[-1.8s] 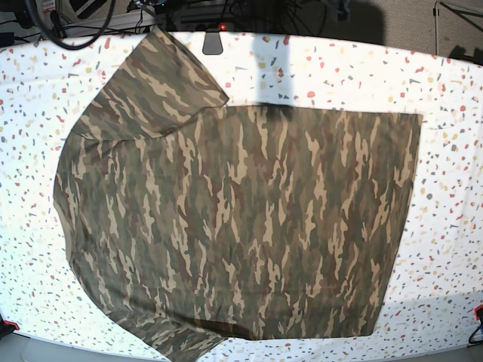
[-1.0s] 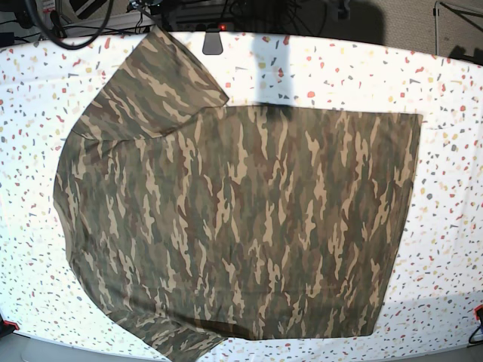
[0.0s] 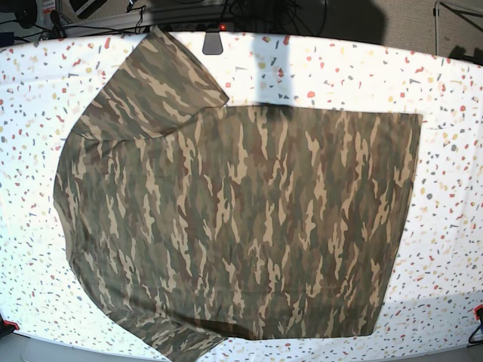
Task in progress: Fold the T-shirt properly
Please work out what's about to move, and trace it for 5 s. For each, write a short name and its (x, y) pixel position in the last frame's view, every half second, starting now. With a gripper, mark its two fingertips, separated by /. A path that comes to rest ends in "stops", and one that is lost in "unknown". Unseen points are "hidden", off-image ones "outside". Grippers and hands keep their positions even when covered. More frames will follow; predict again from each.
camouflage T-shirt: (229, 207) (229, 207) (229, 207) (229, 207) (229, 207) (229, 207) (229, 207) (229, 207) (229, 207) (229, 205) (226, 195)
robot's left gripper: outside (365, 2)/(359, 0) (341, 58)/(330, 52) (382, 119)/(370, 102) (416, 122)/(409, 106) (405, 108)/(404, 105) (393, 104)/(392, 103) (386, 103)/(386, 102) stops
robot's right gripper: outside outside (111, 26)/(104, 31) (109, 30)/(101, 36) (113, 30)/(105, 35) (111, 30)/(104, 35) (104, 40)/(94, 52) (112, 65)/(104, 82) (110, 58)/(105, 75) (129, 71)/(124, 88) (127, 80)/(126, 84)

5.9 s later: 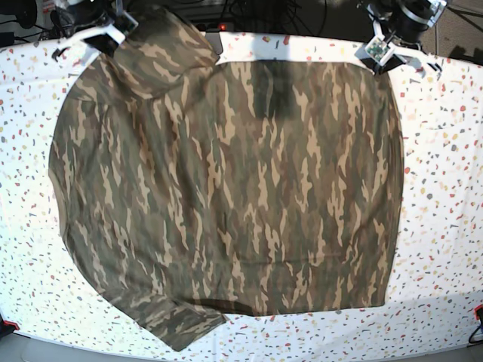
camouflage T-shirt: (222, 179) (216, 153) (216, 161) (216, 173) (215, 192) (215, 198) stops
robot's left gripper: (379, 71)/(378, 69) (377, 49)/(376, 48) (378, 85)/(377, 84) (387, 134)/(386, 133) (397, 153)/(396, 152) (398, 158)/(397, 157) (397, 169)/(396, 168) (413, 170)/(396, 162) (409, 166)/(392, 159) (388, 159)/(370, 153) (388, 158)/(371, 152)
robot's right gripper: (120, 52)/(120, 53) (105, 14)/(105, 15) (100, 66)/(99, 67) (116, 127)/(115, 128) (99, 152)/(98, 152) (87, 168)/(86, 169) (86, 165)/(85, 166) (93, 169)/(79, 178) (69, 205)/(53, 212) (94, 185)/(80, 195) (93, 156)/(87, 172)

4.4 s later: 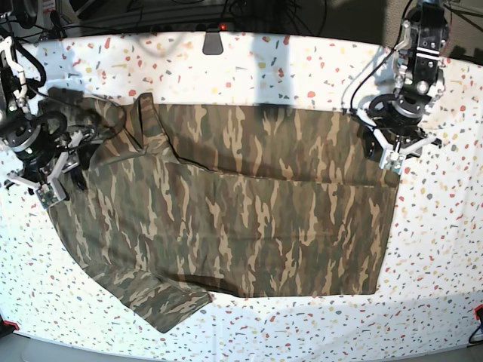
robot's left gripper: (389, 162)/(371, 156) (388, 158)/(371, 152) (388, 158)/(371, 152) (388, 160)/(370, 154) (388, 160)/(371, 154) (389, 160)/(371, 154) (389, 158)/(371, 152) (389, 158)/(371, 152) (389, 158)/(371, 152) (387, 157)/(369, 152) (377, 171)/(371, 169)
robot's right gripper: (92, 191)/(78, 201) (90, 160)/(82, 176) (93, 156)/(88, 173) (103, 142)/(99, 159) (92, 127)/(90, 144) (101, 117)/(101, 134) (121, 119)/(122, 135) (118, 141)/(118, 152) (116, 216)/(108, 225) (103, 242)/(94, 249) (105, 195)/(104, 195)

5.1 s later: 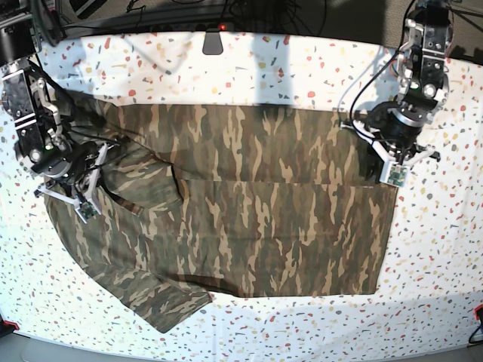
robot's left gripper: (374, 177)/(368, 175) (400, 150)/(389, 136) (396, 126)/(387, 110) (398, 128)/(389, 113) (400, 128)/(399, 126) (400, 127)/(399, 126) (397, 127)/(397, 126) (397, 127)/(397, 126) (397, 127)/(397, 126) (398, 127)/(397, 126) (397, 121)/(396, 120)
robot's right gripper: (105, 189)/(104, 189) (88, 203)/(87, 203) (87, 199)/(86, 199) (87, 199)/(86, 199) (86, 197)/(85, 197) (97, 141)/(96, 142) (80, 81)/(71, 93) (71, 85)/(60, 105) (67, 92)/(56, 111) (70, 99)/(60, 118) (59, 104)/(59, 105)

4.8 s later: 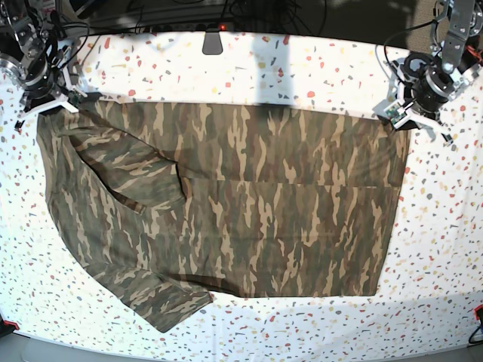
camouflage T-shirt: (217, 198) (217, 181) (233, 157) stops
robot's left gripper: (398, 127)/(397, 126) (410, 113)/(409, 112) (420, 72)/(419, 71) (420, 66)/(419, 65) (480, 119)/(463, 107) outside/(467, 177) (452, 223)/(438, 220) (434, 248)/(421, 249) (425, 238)/(411, 239) (412, 232)/(398, 232) (384, 223)/(378, 223)
robot's right gripper: (64, 104)/(60, 110) (61, 76)/(61, 77) (72, 57)/(71, 58) (83, 46)/(82, 47) (55, 88)/(47, 95) (79, 139)/(69, 143) (108, 184)/(98, 188) (109, 249)/(100, 251) (110, 278)/(102, 279) stops

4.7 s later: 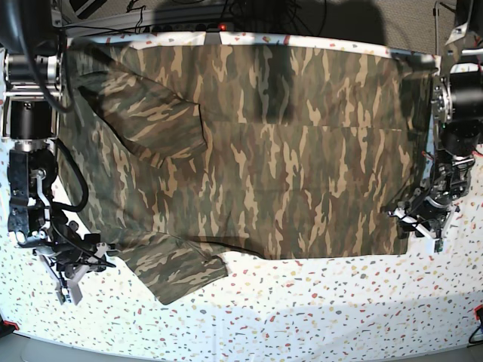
camouflage T-shirt: (235, 154) (235, 154) (235, 154) (235, 154) (235, 154) (235, 154) (235, 156) (235, 157) (235, 155) (236, 146) (238, 137)
robot's left gripper: (402, 225)/(388, 224) (380, 223)/(379, 223) (381, 226)/(380, 226) (381, 224)/(380, 224) (381, 226)/(380, 226) (381, 225)/(380, 225) (381, 226)/(381, 226) (382, 229)/(382, 229) (387, 248)/(387, 248) (387, 228)/(386, 228) (428, 203)/(427, 203)
robot's right gripper: (110, 274)/(101, 276) (110, 281)/(102, 282) (112, 290)/(94, 290) (130, 269)/(113, 275) (124, 249)/(108, 255) (108, 234)/(91, 239) (112, 233)/(111, 233) (118, 256)/(117, 257) (107, 266)/(105, 266) (109, 243)/(108, 244) (90, 212)/(89, 213)

